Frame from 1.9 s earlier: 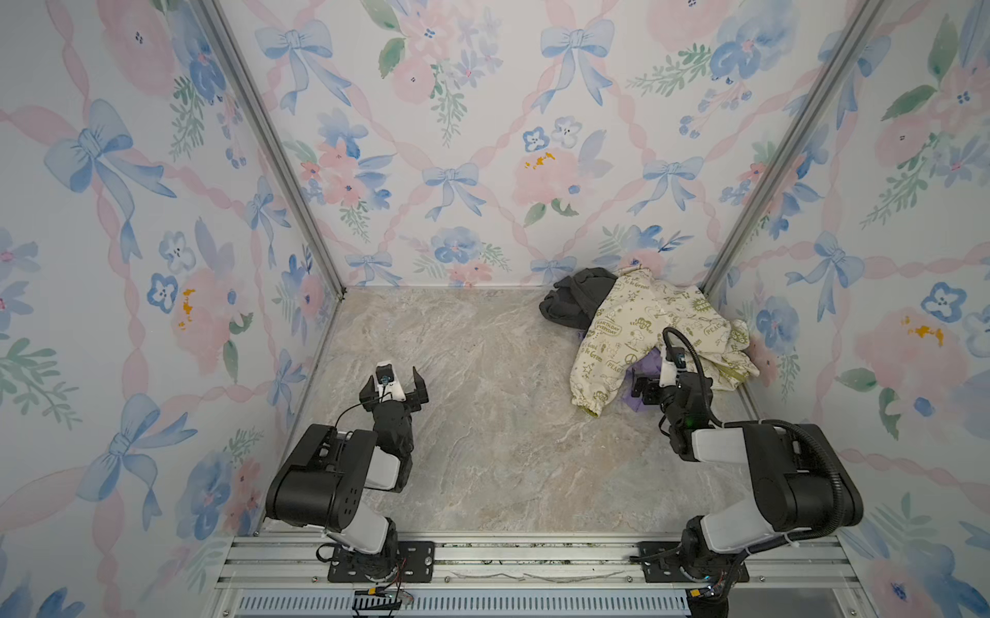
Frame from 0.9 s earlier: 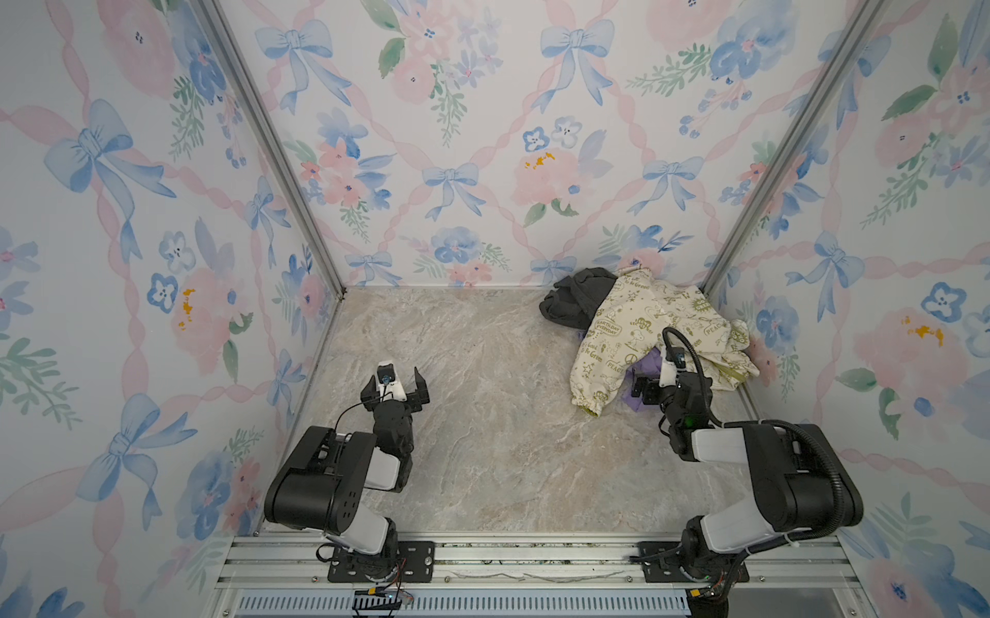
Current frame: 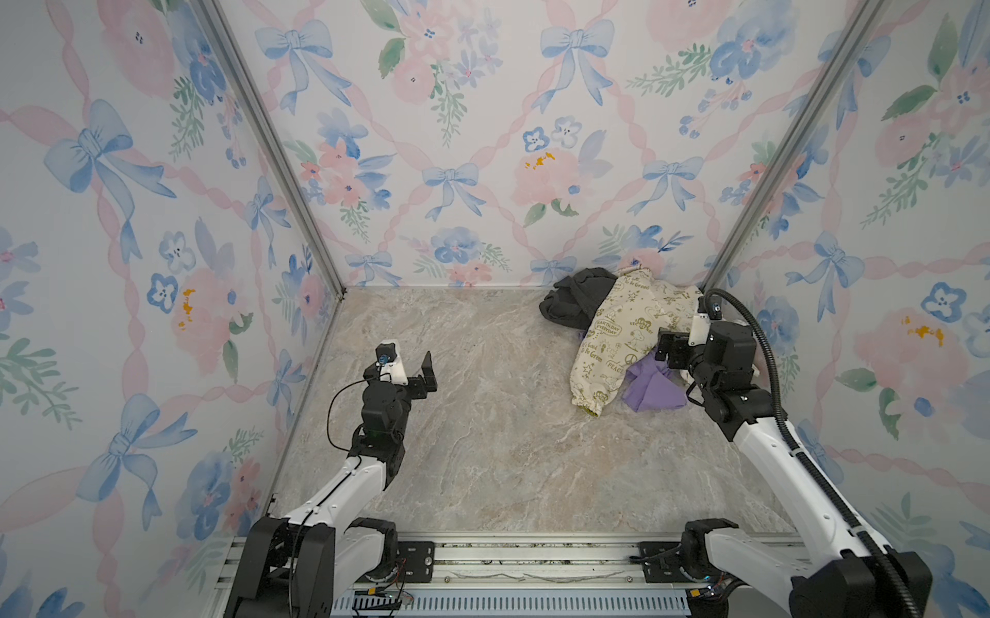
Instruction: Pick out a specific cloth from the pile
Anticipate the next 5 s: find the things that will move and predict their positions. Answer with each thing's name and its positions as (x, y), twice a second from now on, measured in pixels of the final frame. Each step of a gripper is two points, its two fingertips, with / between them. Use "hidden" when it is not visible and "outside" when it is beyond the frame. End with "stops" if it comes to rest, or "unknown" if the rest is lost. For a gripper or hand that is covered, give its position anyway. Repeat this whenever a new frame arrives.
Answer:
purple cloth with white lettering: (653, 377) (653, 377) (653, 377) (653, 377) (654, 373) (656, 362) (659, 353) (666, 346) (670, 323) (664, 312) (639, 326)
robot's left gripper: (388, 356)/(429, 353) (418, 336)/(458, 343) (424, 337)/(464, 345) (417, 347)/(458, 354) (416, 347)/(456, 353) (429, 336)/(468, 344) (450, 320)/(488, 333) (455, 307)/(494, 322) (464, 301)/(501, 318) (475, 296)/(511, 314) (476, 293)/(513, 311)
robot's right gripper: (661, 330)/(706, 332) (648, 353)/(685, 356) (639, 390)/(660, 393) (644, 401)/(646, 401) (658, 374)/(659, 374) (675, 337)/(676, 337) (688, 303)/(689, 303) (699, 269)/(700, 269) (699, 219)/(700, 219) (693, 168)/(694, 168) (565, 239)/(579, 235)

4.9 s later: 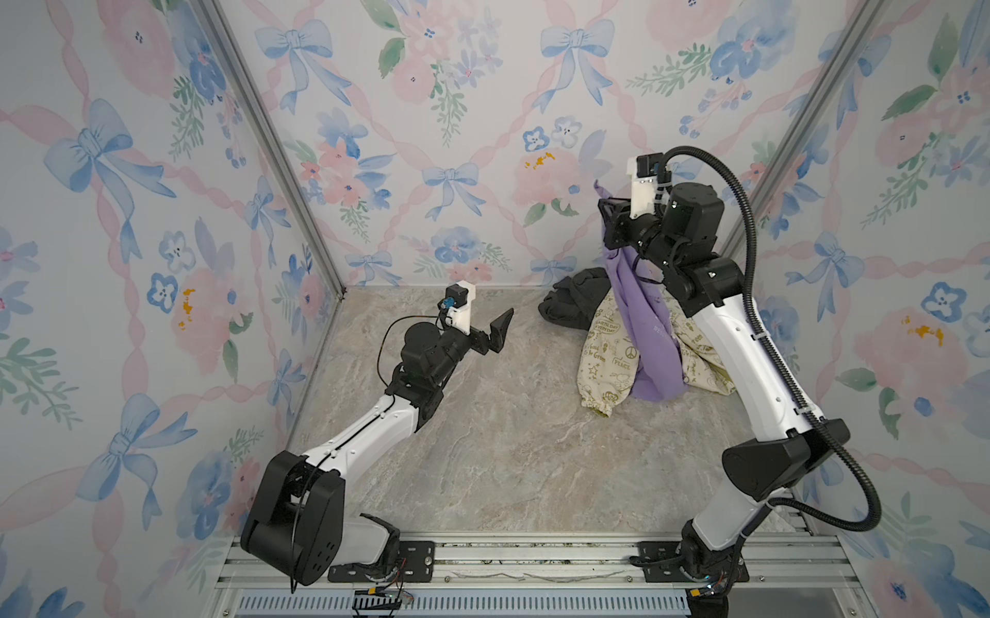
purple cloth with white lettering: (645, 317) (622, 350) (613, 363) (613, 363) (613, 363) (611, 354) (615, 339) (625, 324) (626, 318) (613, 326) (601, 334)
robot's left gripper: (476, 293)/(512, 311) (476, 293)/(513, 311) (479, 293)/(515, 312) (481, 291)/(517, 310) (480, 291)/(516, 309) (479, 291)/(515, 308) (481, 293)/(517, 311) (500, 291)/(533, 311) (516, 281)/(547, 303) (532, 269)/(559, 289) (549, 279)/(550, 280)
robot's right gripper: (599, 202)/(605, 201) (556, 294)/(581, 284) (645, 306)/(677, 312) (635, 327)/(655, 336) (615, 341)/(619, 343) (621, 321)/(622, 322) (635, 298)/(636, 298) (637, 257)/(638, 257) (632, 212)/(633, 212) (540, 255)/(541, 255) (531, 262)/(532, 262)

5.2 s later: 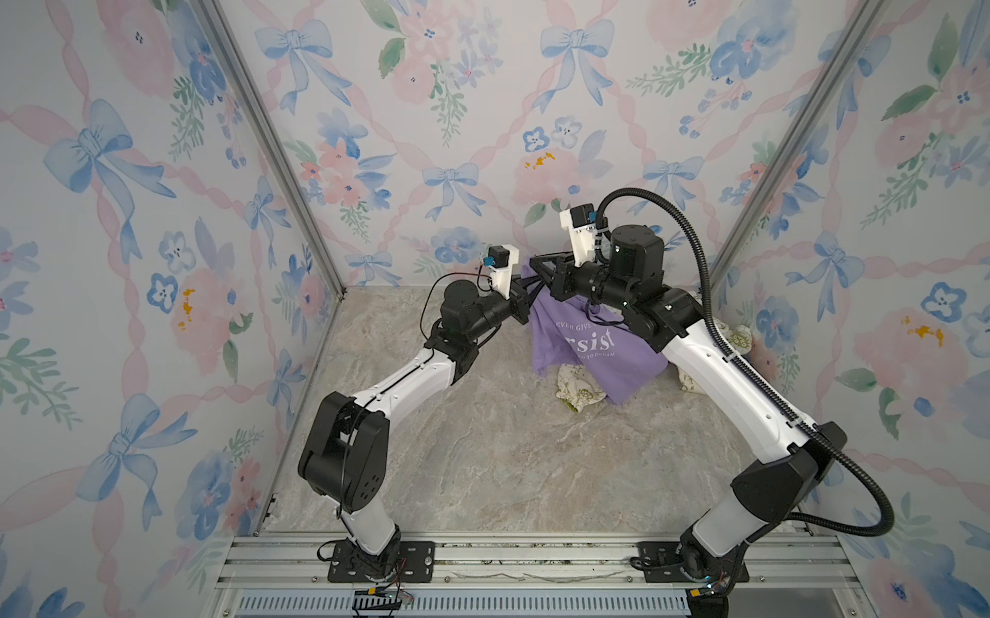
purple cloth with white lettering: (596, 337) (575, 323) (565, 307) (545, 295) (511, 290) (459, 297) (411, 294) (415, 264) (419, 235) (422, 298) (431, 332)
robot's left gripper: (545, 275)/(546, 276) (542, 255)/(543, 256) (527, 234)/(528, 235) (506, 218)/(507, 219) (467, 205)/(469, 206) (423, 202)/(425, 202) (398, 191)/(401, 192) (411, 178)/(413, 178) (387, 152)/(389, 152) (411, 258)/(412, 258) (414, 296)/(416, 296)
robot's right gripper: (530, 261)/(535, 260) (573, 261)/(590, 259) (590, 265)/(615, 265) (580, 270)/(609, 269) (572, 273)/(605, 272) (559, 279)/(591, 277) (556, 279)/(587, 277) (554, 273)/(584, 271) (553, 269)/(583, 268) (550, 271)/(579, 272) (538, 277)/(566, 278)

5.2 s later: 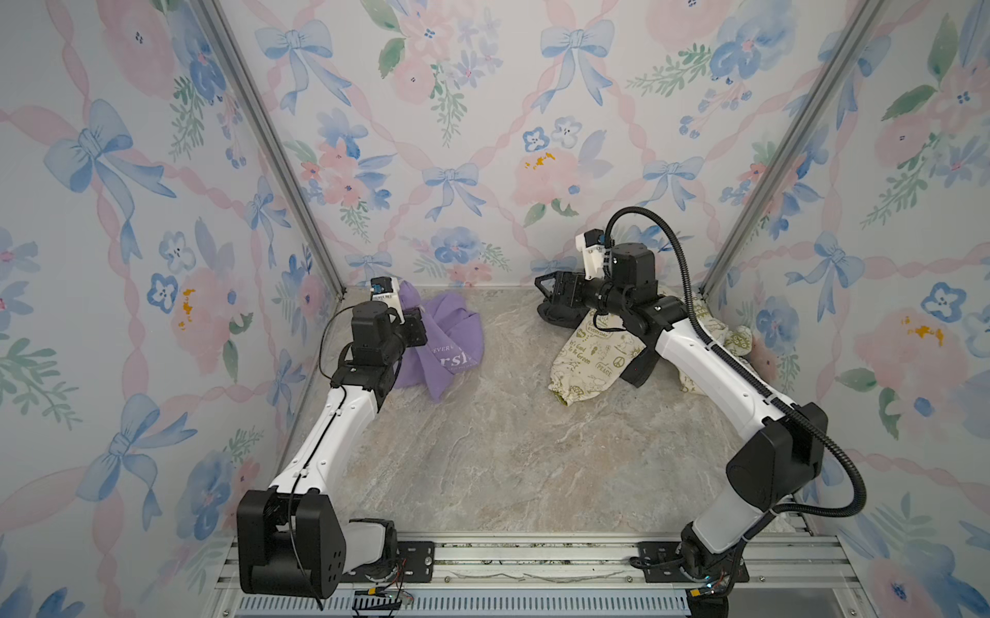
purple cloth with white lettering: (436, 338) (440, 354) (438, 361) stops
robot's left gripper: (416, 311)/(417, 311) (423, 372)/(425, 372) (410, 392)/(433, 380) (368, 321)/(406, 301) (415, 346)/(447, 329) (424, 389)/(455, 373) (424, 401)/(454, 385) (401, 326)/(438, 316) (374, 354)/(414, 346) (371, 367)/(411, 359) (376, 373)/(415, 367)
robot's right gripper: (536, 281)/(564, 281) (532, 286)/(560, 287) (532, 295)/(559, 295) (532, 299)/(560, 298) (545, 301)/(573, 299) (549, 306)/(577, 305) (549, 307)/(577, 305) (575, 302)/(605, 301) (635, 337)/(672, 341) (641, 376)/(679, 378) (637, 372)/(674, 374)

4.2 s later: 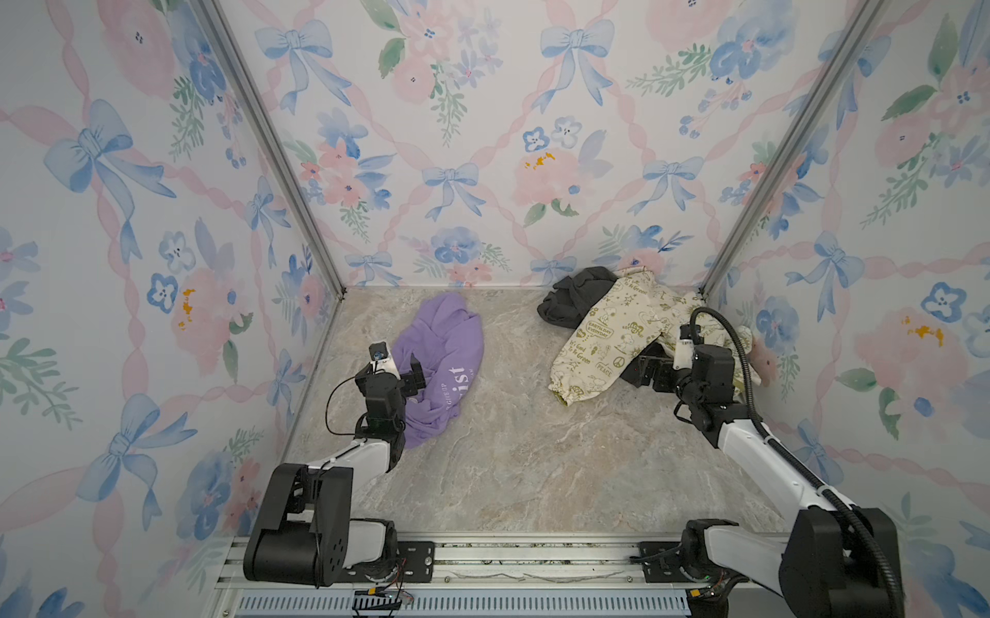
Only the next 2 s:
robot's left gripper: (373, 363)/(413, 356) (372, 375)/(411, 367) (384, 372)/(423, 369) stops

